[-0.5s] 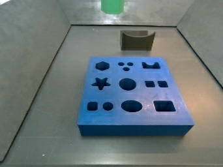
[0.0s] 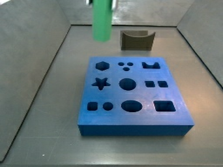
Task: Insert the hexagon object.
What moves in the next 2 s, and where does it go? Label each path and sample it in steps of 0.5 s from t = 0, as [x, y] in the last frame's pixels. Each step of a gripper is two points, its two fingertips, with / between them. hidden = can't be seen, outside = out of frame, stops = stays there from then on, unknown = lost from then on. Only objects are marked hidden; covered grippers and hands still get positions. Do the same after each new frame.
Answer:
green hexagonal peg: [102, 15] [98, 35] [100, 40] [101, 46] [103, 51]
robot gripper: [90, 4]/[114, 10] [88, 28]/[106, 35] [90, 34]/[107, 41] [92, 39]/[108, 46] [93, 45]/[109, 52]

